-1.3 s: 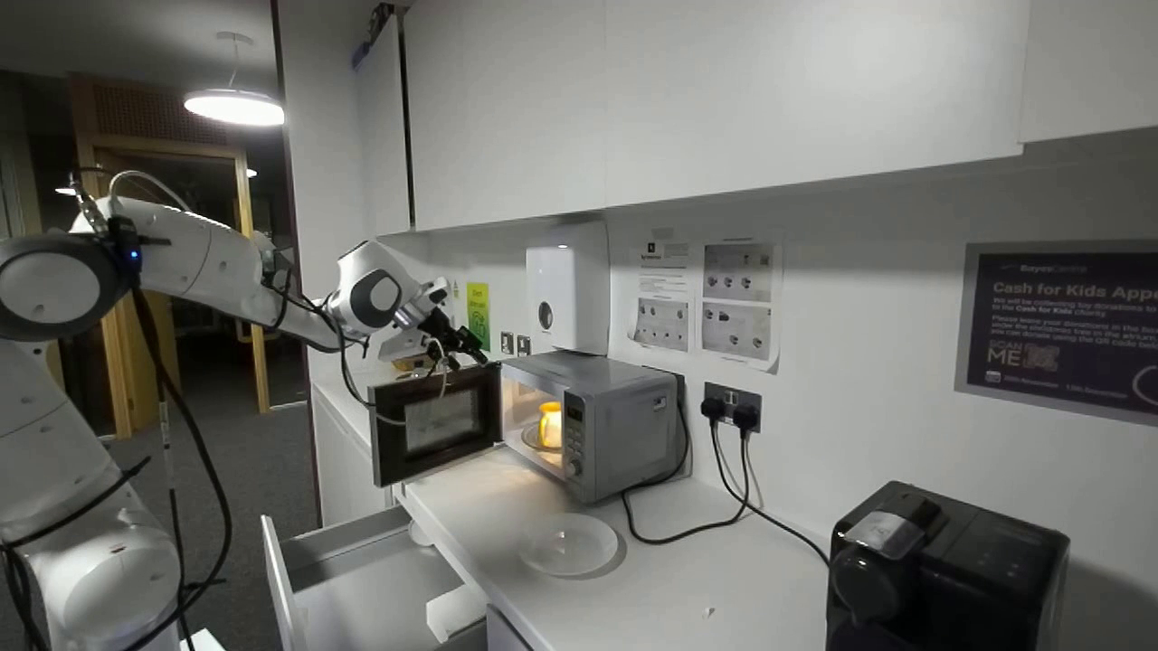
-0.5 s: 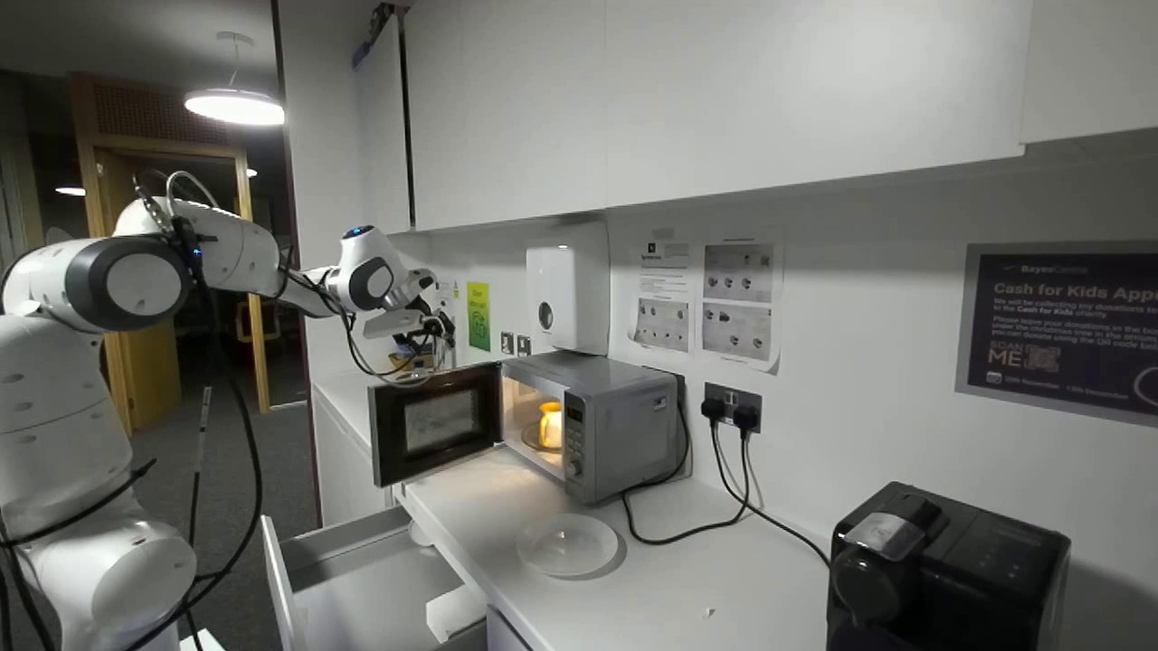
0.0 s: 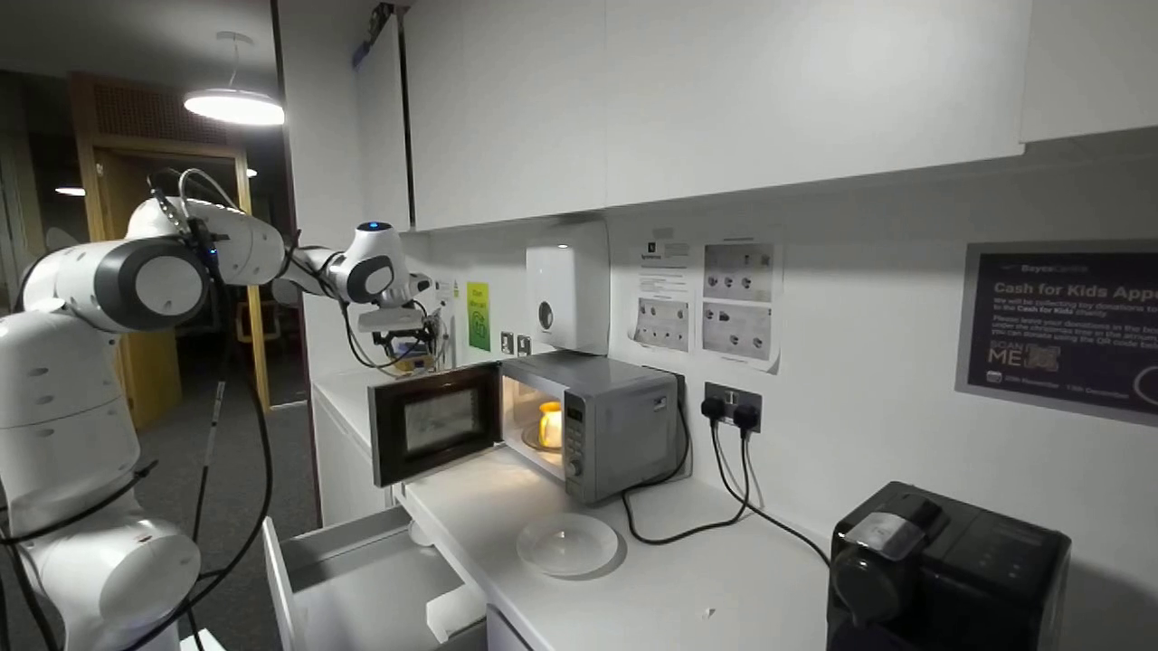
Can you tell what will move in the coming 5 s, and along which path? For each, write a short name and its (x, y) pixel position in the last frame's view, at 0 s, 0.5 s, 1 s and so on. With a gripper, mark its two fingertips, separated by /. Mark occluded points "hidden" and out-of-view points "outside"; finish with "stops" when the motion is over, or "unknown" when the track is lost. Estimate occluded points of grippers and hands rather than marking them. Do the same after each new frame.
microwave door: (438, 420) (437, 419) (435, 418) (435, 418) (436, 419) (438, 419) (444, 422) (452, 424) (475, 430) (500, 431) (515, 428)
gripper: (430, 353)/(396, 356) (425, 365)/(389, 365) (429, 374)/(393, 372) (439, 378)/(404, 375) (441, 368)/(406, 365) (433, 357)/(399, 355) (429, 376)/(396, 372) (440, 387)/(406, 384) (461, 390)/(426, 393) (477, 387)/(443, 392) (493, 397)/(460, 400)

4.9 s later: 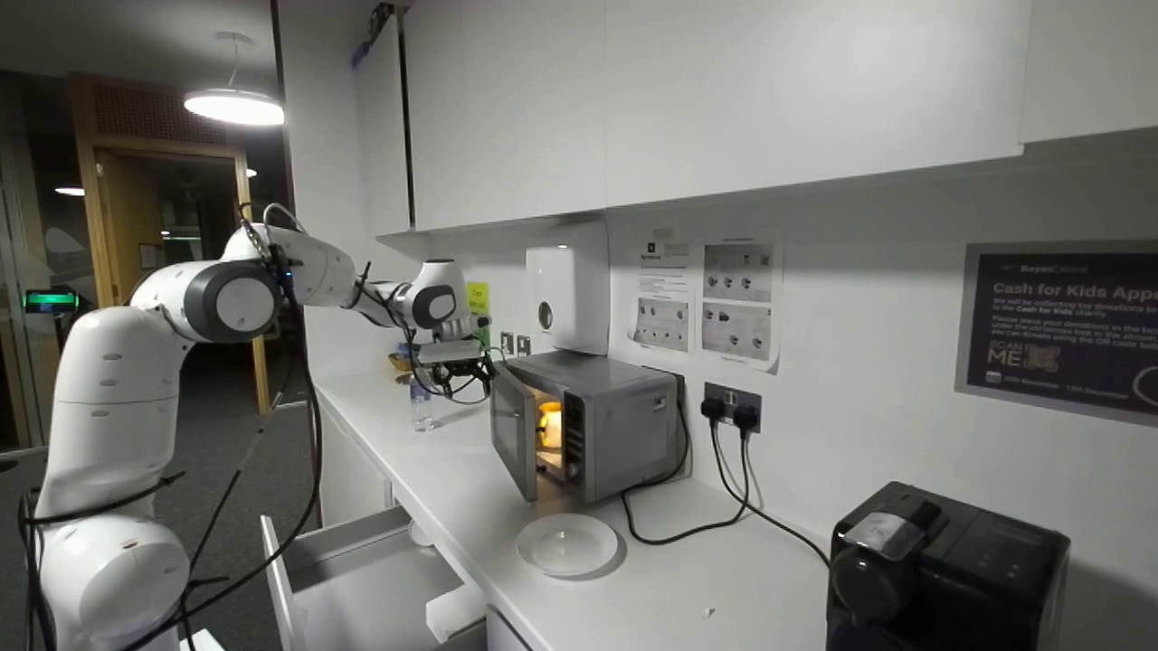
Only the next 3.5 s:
gripper: (487, 395)/(453, 398) (512, 403)/(482, 405) (533, 400)/(505, 404) (529, 401)/(503, 404) (519, 401)/(492, 405) (494, 409)/(468, 405) (467, 410)/(440, 400) (451, 412)/(424, 405)

